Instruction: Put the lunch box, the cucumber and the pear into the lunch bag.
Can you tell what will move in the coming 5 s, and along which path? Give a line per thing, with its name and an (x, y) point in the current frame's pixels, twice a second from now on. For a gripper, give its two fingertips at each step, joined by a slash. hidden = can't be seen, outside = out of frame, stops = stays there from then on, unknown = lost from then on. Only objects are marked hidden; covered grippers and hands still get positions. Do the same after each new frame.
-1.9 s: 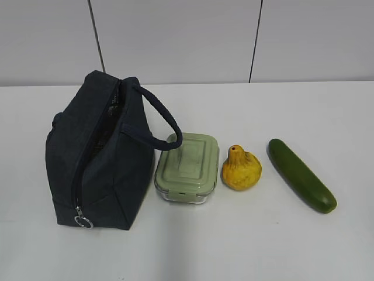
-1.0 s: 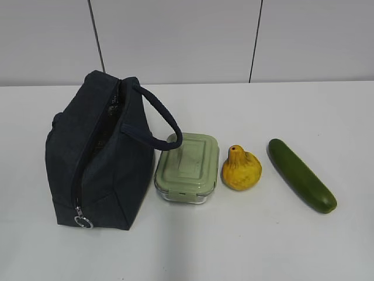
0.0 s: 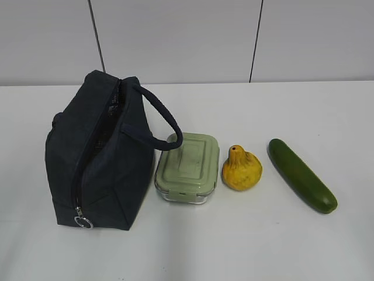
green cucumber: (302, 176) (302, 176) (302, 176) (302, 176) (302, 176) (301, 176) (295, 172) (291, 144) (259, 101) (199, 95) (138, 88)
robot's left gripper: outside outside (29, 97)/(44, 96) (33, 100)/(49, 99) (33, 97)/(49, 96) (33, 96)/(48, 95) (32, 97)/(47, 96) (30, 110)/(45, 110) (44, 141)/(59, 141) (55, 142)/(55, 142) (56, 142)/(56, 142)
robot's right gripper: outside outside outside (332, 173)/(356, 166) (313, 175)/(335, 168) (305, 189)/(326, 182) (299, 200)/(315, 193) (295, 167)/(311, 162) (252, 119)/(268, 115) (159, 84)/(178, 83) (90, 79)/(113, 85)

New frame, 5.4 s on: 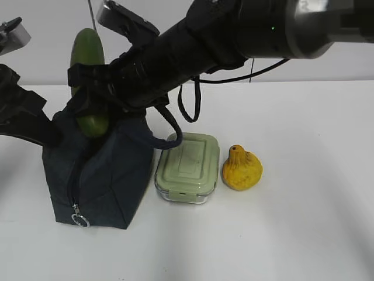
green cucumber: (90, 83) (113, 110) (130, 131) hidden hidden hidden hidden hidden hidden hidden hidden
yellow pear: (241, 169) (242, 171) (243, 171) (243, 171) (243, 171) (243, 171) (243, 171) (243, 171) (243, 171) (233, 131) (183, 71)
robot's right gripper: (80, 105)/(102, 109) (115, 146)/(136, 146) (120, 154)/(145, 151) (110, 118)/(141, 112) (202, 105)/(226, 92) (218, 135)/(240, 123) (224, 150)/(245, 138) (230, 159)/(246, 148) (235, 156)/(242, 152) (239, 127)/(244, 123) (185, 37)/(191, 35)

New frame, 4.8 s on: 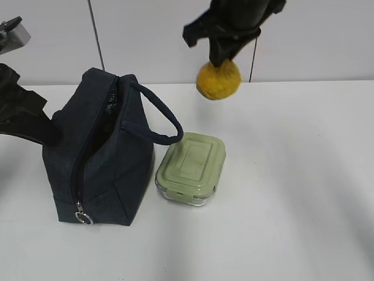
yellow pear: (219, 78) (131, 63) (99, 108) (113, 139) (113, 150) hidden hidden hidden hidden hidden hidden
robot's right gripper: (220, 61)/(226, 58) (142, 35)/(149, 35) (108, 78)/(115, 77) (123, 113)/(129, 111) (116, 112)/(139, 104) (144, 72)/(166, 64) (179, 97)/(201, 87) (183, 98)/(205, 90) (231, 123)/(249, 129) (222, 129)/(233, 143) (219, 157)/(234, 173)

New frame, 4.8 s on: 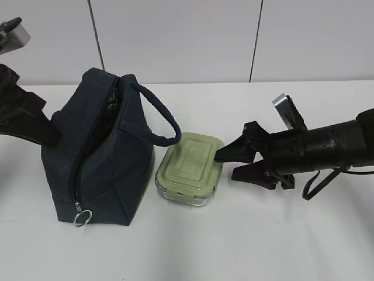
green-lidded lunch box: (190, 169) (190, 169) (189, 168) (189, 168) (187, 168) (184, 167) (196, 127) (196, 71) (207, 55) (183, 47) (123, 47)
robot's right gripper: (218, 156)/(232, 172) (217, 164)/(233, 182) (206, 154)/(223, 170) (200, 154)/(219, 168) (198, 164)/(208, 173) (199, 163)/(208, 172) (221, 135)/(231, 143) (215, 73)/(223, 81) (209, 38)/(219, 47) (200, 46)/(211, 54) (146, 42)/(160, 50)

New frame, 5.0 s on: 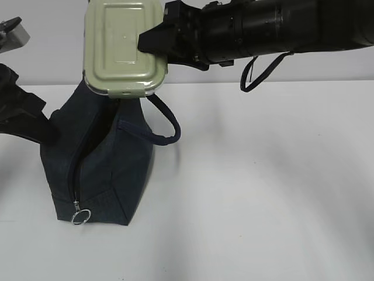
dark blue lunch bag: (99, 150) (100, 150) (105, 149) (108, 148) (108, 147) (107, 146) (105, 146) (104, 146) (107, 144) (136, 145) (163, 148)
green-lidded lunch box: (124, 47) (111, 52) (127, 102) (134, 133) (127, 137) (121, 142) (117, 146) hidden (119, 146) (143, 149) (164, 153)
yellow pear: hidden hidden hidden (109, 169) (107, 173) (105, 176) (103, 176) hidden hidden hidden hidden
robot's left gripper: (54, 139)/(54, 139) (56, 138)/(56, 138) (56, 137)/(56, 137) (57, 134)/(57, 134) (59, 133)/(60, 133) (60, 133)/(60, 133) (60, 133)/(60, 133) (60, 133)/(60, 133) (60, 133)/(60, 133) (73, 121)/(74, 121) (112, 126)/(113, 126)
robot's right gripper: (148, 42)/(161, 50) (132, 46)/(147, 53) (132, 92)/(147, 95) (159, 125)/(174, 124) (128, 109)/(143, 110) (109, 113)/(133, 115) (124, 89)/(151, 88) (137, 111)/(160, 110) (142, 125)/(144, 125) (183, 122)/(184, 122) (201, 129)/(202, 129)

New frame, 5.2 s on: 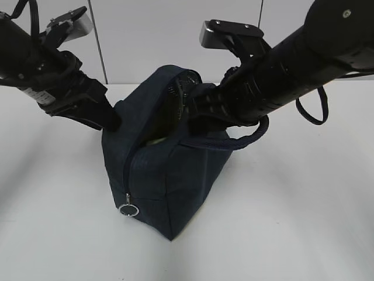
dark blue lunch bag: (167, 150) (173, 153) stops
robot's left gripper: (108, 126)/(117, 126) (99, 119)/(112, 120) (73, 113)/(87, 117) (51, 136)/(67, 143) (52, 143)/(67, 150) (52, 142)/(67, 148) stops
robot's right gripper: (194, 126)/(209, 124) (174, 113)/(205, 113) (185, 119)/(215, 112) (176, 202)/(198, 177) (177, 206)/(197, 183) (178, 205)/(197, 183) (203, 237)/(220, 211) (163, 234)/(185, 204) (132, 250)/(154, 223) (122, 239)/(145, 218) (119, 235)/(143, 217)

